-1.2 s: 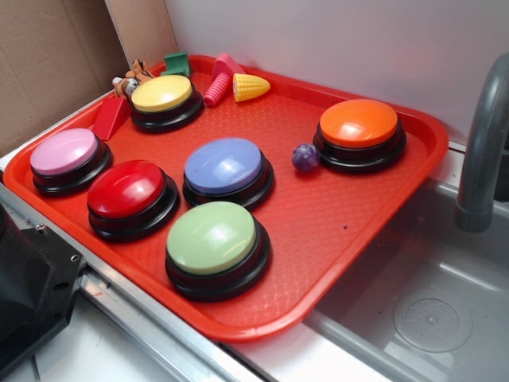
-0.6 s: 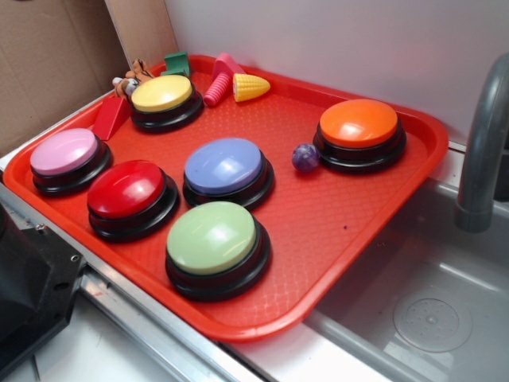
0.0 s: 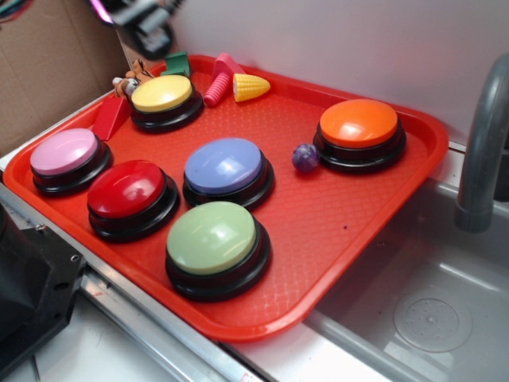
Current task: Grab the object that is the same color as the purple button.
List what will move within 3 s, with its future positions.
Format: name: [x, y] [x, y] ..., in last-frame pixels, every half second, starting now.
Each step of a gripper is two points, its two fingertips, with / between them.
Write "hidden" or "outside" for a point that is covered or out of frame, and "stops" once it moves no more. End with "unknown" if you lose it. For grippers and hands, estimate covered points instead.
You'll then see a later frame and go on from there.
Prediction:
purple marbled ball: [305, 158] [305, 158] [305, 158] [305, 158] [278, 131] [244, 97] [224, 76]
robot's right gripper: [134, 26]/[168, 49] [236, 93]/[269, 123] [285, 126]/[316, 158] [304, 147]/[334, 178] [310, 155]/[333, 177] [288, 138]/[313, 155] [175, 53]/[201, 61]

